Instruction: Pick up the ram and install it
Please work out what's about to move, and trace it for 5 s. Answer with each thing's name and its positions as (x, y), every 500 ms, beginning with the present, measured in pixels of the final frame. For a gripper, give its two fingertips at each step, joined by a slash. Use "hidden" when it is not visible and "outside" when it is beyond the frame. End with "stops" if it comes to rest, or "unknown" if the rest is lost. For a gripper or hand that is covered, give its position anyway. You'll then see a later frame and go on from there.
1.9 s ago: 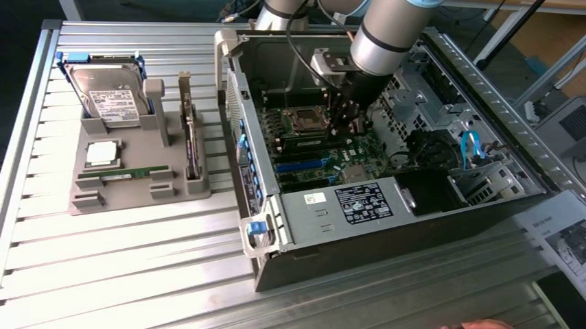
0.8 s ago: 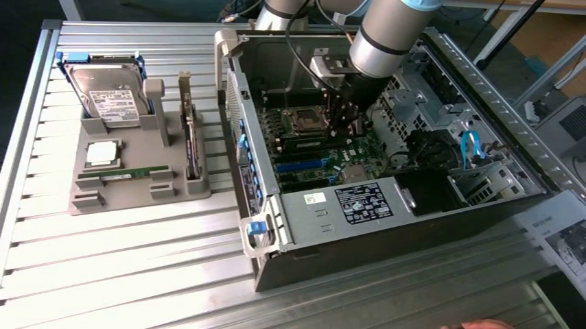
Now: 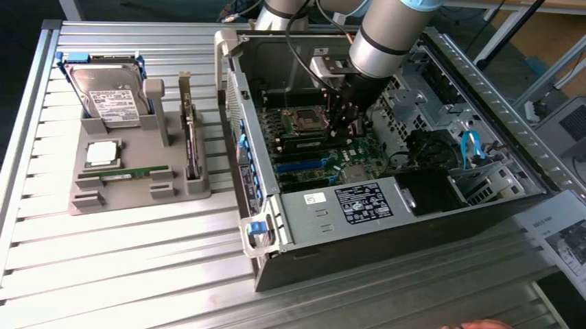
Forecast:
gripper: (319, 148)/(319, 149) (318, 146)/(320, 150) (318, 145)/(320, 152) (318, 145)/(320, 152) (319, 143)/(321, 150) (320, 140)/(322, 147) (321, 136)/(324, 143) (322, 133)/(325, 140) (324, 129)/(326, 137) (325, 126)/(328, 133) (326, 122)/(329, 129)

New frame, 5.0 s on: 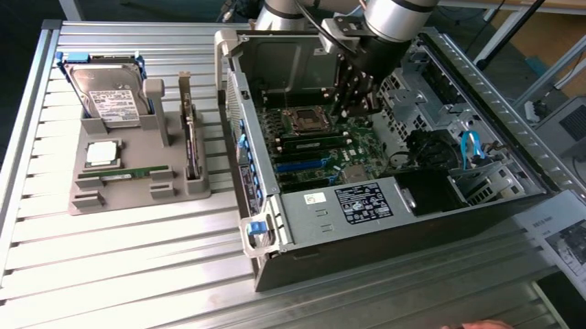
gripper: (326, 122)/(329, 129) (328, 118)/(331, 125) (329, 114)/(332, 121) (331, 109)/(334, 116) (333, 105)/(336, 112) (334, 101)/(337, 108) stops

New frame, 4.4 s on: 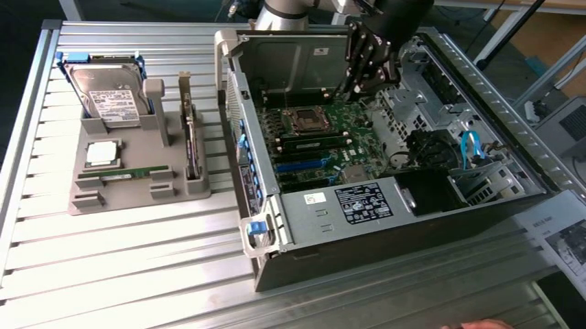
gripper: (337, 100)/(340, 107) (337, 100)/(340, 107) (337, 100)/(340, 107) (337, 101)/(339, 106) (338, 103)/(338, 104) (339, 103)/(339, 104) (344, 103)/(344, 103) (349, 103)/(349, 103) (354, 102)/(354, 102) (357, 102)/(357, 102) (359, 102)/(359, 102)

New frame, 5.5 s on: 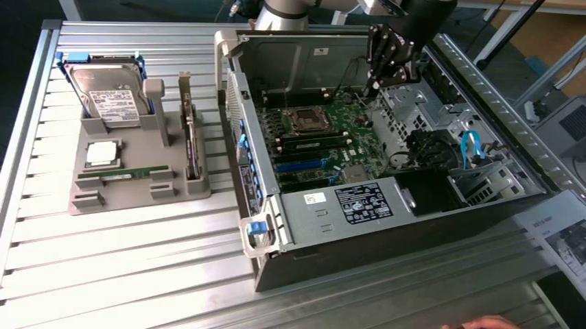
gripper: (359, 102)/(359, 102) (358, 102)/(358, 102) (358, 102)/(358, 102) (357, 105)/(357, 105) (356, 108)/(356, 108) (355, 112)/(355, 112) (353, 115)/(353, 115) (352, 118)/(352, 119) (351, 122)/(351, 122) (350, 125)/(350, 125) (348, 128)/(348, 128)

